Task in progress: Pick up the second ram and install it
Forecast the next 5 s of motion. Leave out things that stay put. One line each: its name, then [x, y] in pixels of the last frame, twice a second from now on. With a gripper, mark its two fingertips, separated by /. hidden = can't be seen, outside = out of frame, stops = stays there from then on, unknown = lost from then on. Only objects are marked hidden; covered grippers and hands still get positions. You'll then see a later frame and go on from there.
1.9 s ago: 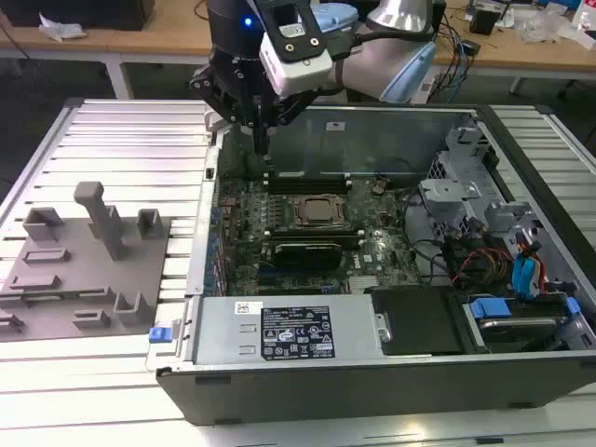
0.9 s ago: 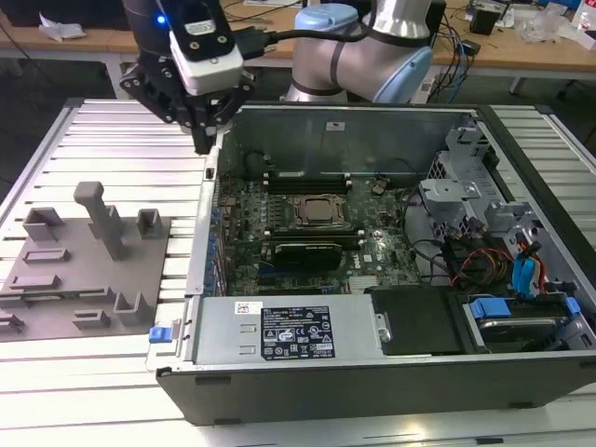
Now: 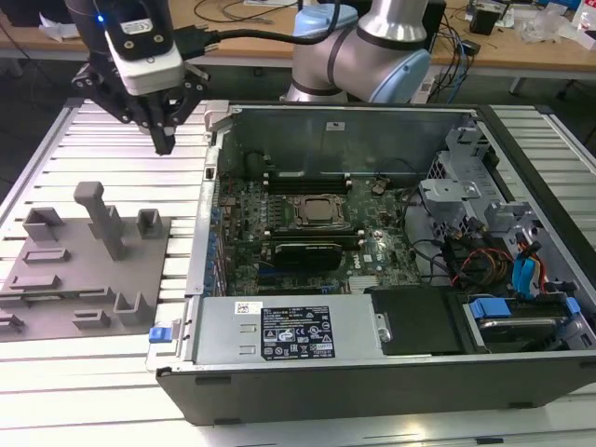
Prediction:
black two-finger gripper: [160, 155]/[168, 154] [146, 155]/[154, 154] [132, 155]/[140, 154] [118, 155]/[126, 154] [104, 155]/[112, 154] [91, 156]/[98, 155] [78, 156]/[86, 155] [67, 156]/[74, 156] [49, 163]/[56, 162] [31, 173]/[38, 172] [19, 183]/[26, 182]

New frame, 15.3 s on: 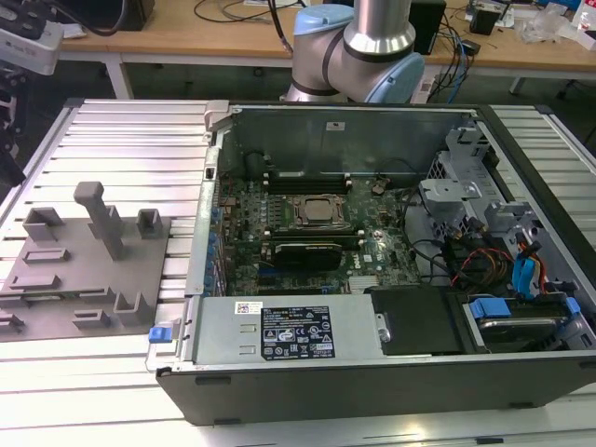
black two-finger gripper: [18, 185]/[21, 181] [17, 185]/[21, 181] [17, 185]/[21, 180] [17, 185]/[21, 180] [16, 185]/[20, 180] [16, 185]/[20, 180] [14, 188]/[20, 178] [8, 193]/[23, 173] [6, 197]/[21, 176] [4, 201]/[19, 180] [6, 206]/[20, 184]

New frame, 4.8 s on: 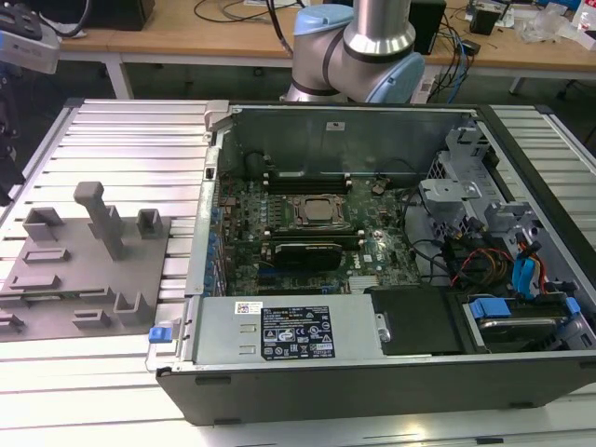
black two-finger gripper: [5, 205]/[20, 183] [7, 208]/[21, 185] [9, 210]/[23, 188] [10, 212]/[25, 190] [13, 216]/[27, 194] [14, 218]/[28, 196] [16, 220]/[30, 199] [18, 223]/[32, 202] [21, 226]/[34, 205] [22, 229]/[35, 207] [24, 231]/[37, 210]

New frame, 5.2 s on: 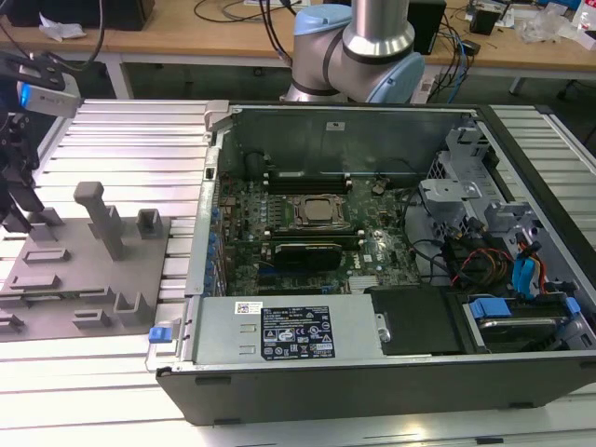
black two-finger gripper: [24, 232]/[37, 210] [26, 234]/[39, 213] [28, 237]/[41, 216] [30, 239]/[43, 219] [32, 243]/[45, 222] [33, 247]/[45, 227] [33, 253]/[45, 233] [36, 261]/[48, 240] [39, 267]/[50, 245] [41, 270]/[53, 248] [43, 271]/[54, 250]

